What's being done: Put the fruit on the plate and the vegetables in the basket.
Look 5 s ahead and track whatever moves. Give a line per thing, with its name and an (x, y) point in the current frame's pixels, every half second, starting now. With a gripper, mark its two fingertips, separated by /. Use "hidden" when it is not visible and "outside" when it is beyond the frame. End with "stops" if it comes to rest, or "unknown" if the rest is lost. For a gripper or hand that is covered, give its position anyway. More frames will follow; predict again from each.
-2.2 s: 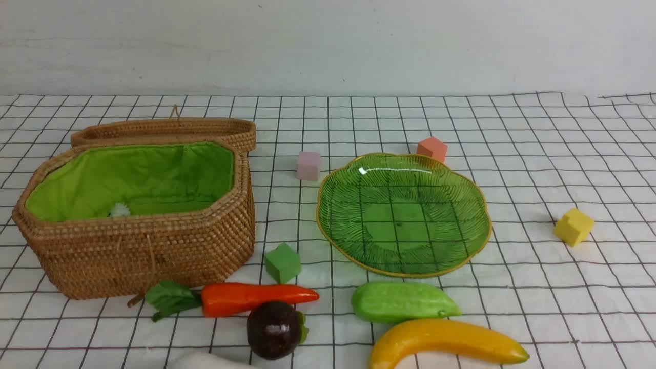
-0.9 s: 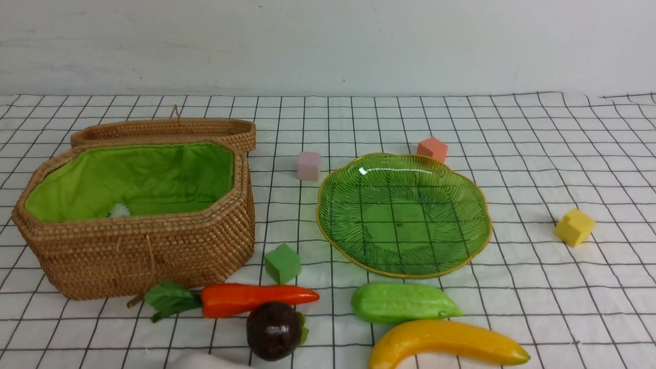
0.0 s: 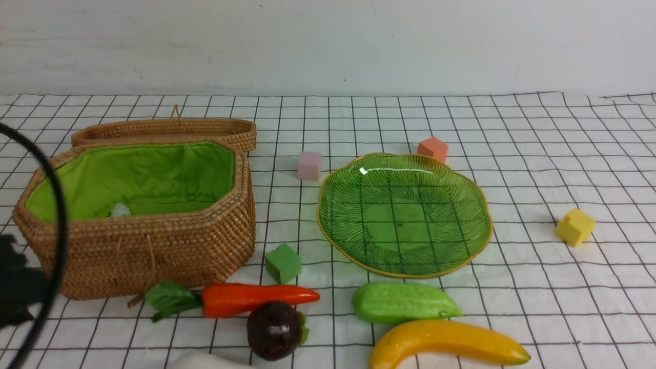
white radish: (213, 367) (213, 367) hidden (118, 212) (116, 191) (121, 206) (123, 216) hidden hidden (123, 216) (123, 216)
dark purple mangosteen: (276, 330) (276, 330) (276, 330) (276, 330) (276, 330) (276, 330) (276, 330) (277, 326) (283, 322) (304, 326) (297, 322)
robot's left gripper: (12, 300)/(38, 282) outside/(222, 364) outside (143, 323)/(173, 279) (50, 195)/(67, 152) (56, 177)/(94, 127) (203, 287)/(261, 281) (249, 333)/(301, 332) (268, 315)/(281, 315) (278, 263)/(285, 264) (266, 318)/(325, 332)

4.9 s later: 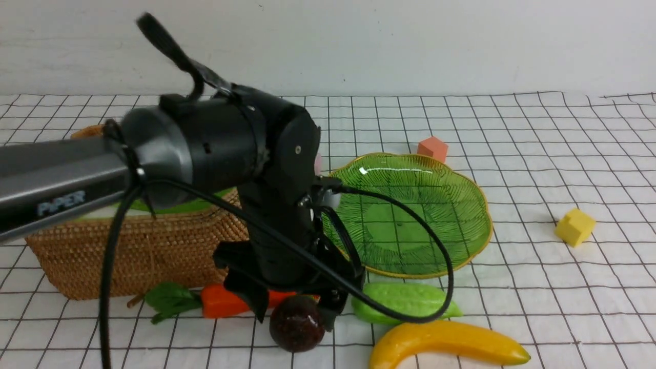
dark purple mangosteen: (297, 323) (296, 319) (326, 295) (362, 265) (399, 235) (404, 230) stops
orange carrot with leaves: (236, 299) (236, 299) (236, 299) (236, 299) (236, 299) (236, 299) (236, 298) (234, 300) (227, 314) (227, 314) (210, 238)
robot's left gripper: (267, 309)/(328, 322) (275, 325)/(324, 338) (336, 210)/(387, 211) (361, 225)/(407, 226) (341, 214)/(395, 223) (256, 270)/(278, 308) (276, 279)/(274, 317) (278, 287)/(276, 323) (272, 281)/(271, 317) (270, 308)/(274, 343) (259, 330)/(262, 350)

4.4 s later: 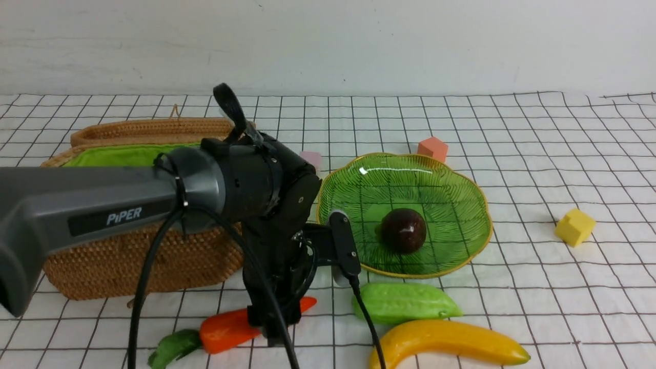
orange carrot with leaves: (231, 329) (213, 254) (196, 178) (148, 163) (147, 195) (150, 203) stops
robot's left gripper: (272, 293)/(274, 329) (250, 343)/(253, 364) (263, 190)/(269, 213) (145, 139)/(155, 158) (143, 141)/(176, 181) outside/(33, 71) outside (6, 326)/(6, 326) outside outside outside

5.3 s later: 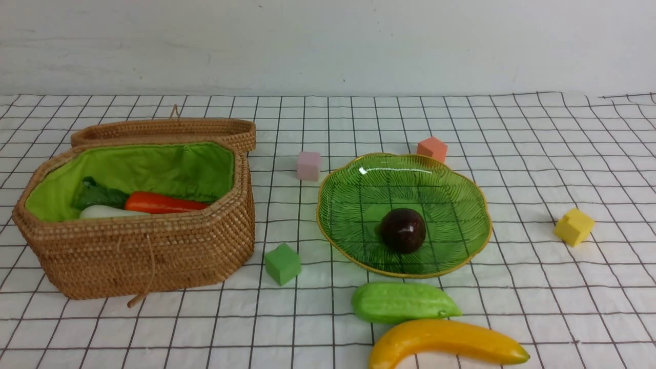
orange mango: hidden hidden hidden hidden hidden hidden (415, 278) (438, 160) (428, 194) (431, 192) (427, 188)
robot's right gripper: outside outside outside (529, 330)/(548, 311) outside/(458, 357) outside (415, 277)/(437, 236) (421, 206)/(452, 193) (426, 209)/(462, 192) (495, 298)/(515, 263) (483, 359)/(492, 342)

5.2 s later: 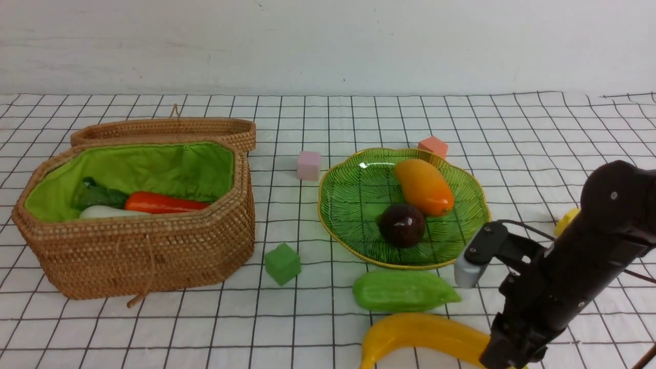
dark purple mangosteen: (402, 224) (402, 224) (402, 224) (377, 224) stops
yellow banana: (439, 338) (424, 220) (416, 163) (408, 201) (399, 209) stops
green cucumber: (404, 291) (404, 291) (404, 291) (404, 291) (404, 291) (404, 291) (365, 291) (363, 291) (367, 299) (347, 283) (267, 221)
robot's right gripper: (486, 365)/(494, 346) (471, 262)/(484, 248) (443, 200)/(460, 195) (439, 209)/(473, 198) (447, 313)/(458, 275) (429, 318)/(443, 289) (419, 311)/(420, 309) (415, 311)/(416, 308) (358, 304)/(356, 250) (356, 325)/(353, 289) (167, 115)/(193, 85)

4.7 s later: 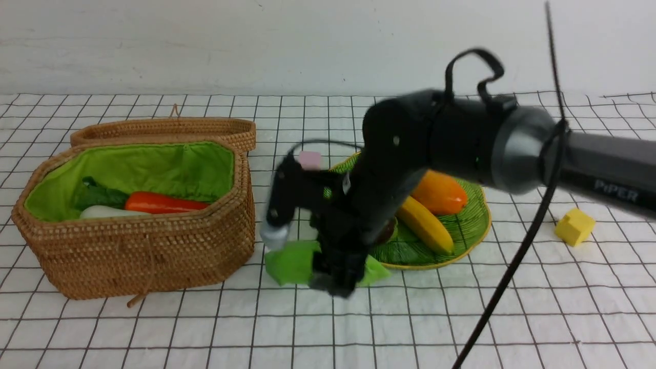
green cucumber: (328, 264) (237, 200) (158, 150) (161, 195) (166, 198) stops
robot's right gripper: (325, 293)/(326, 256) (154, 116)/(183, 92) (129, 149)/(169, 118) (95, 173)/(101, 155) (380, 72)/(380, 72) (495, 237)/(495, 237) (604, 158)/(604, 156) outside outside outside outside

